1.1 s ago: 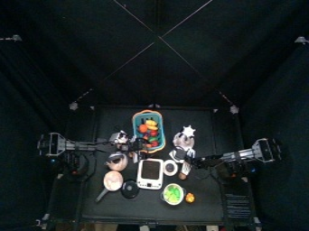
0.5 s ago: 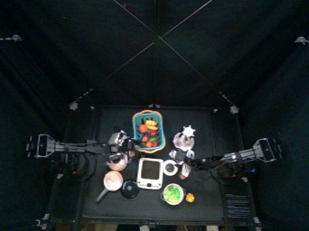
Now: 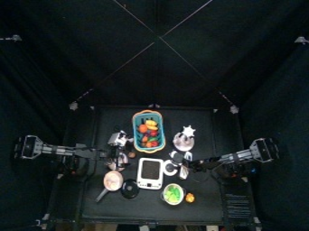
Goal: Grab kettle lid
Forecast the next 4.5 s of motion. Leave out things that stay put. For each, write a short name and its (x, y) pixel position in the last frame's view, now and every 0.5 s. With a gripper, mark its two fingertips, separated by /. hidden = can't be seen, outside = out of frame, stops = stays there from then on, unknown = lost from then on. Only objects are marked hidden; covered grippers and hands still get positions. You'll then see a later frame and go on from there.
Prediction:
robot's right gripper: (172, 170)/(174, 162) (169, 172)/(171, 164) (168, 172)/(170, 165) (168, 172)/(170, 165) (168, 172)/(170, 165) (168, 170)/(169, 165) (169, 167)/(170, 163) (167, 171)/(169, 164) stops

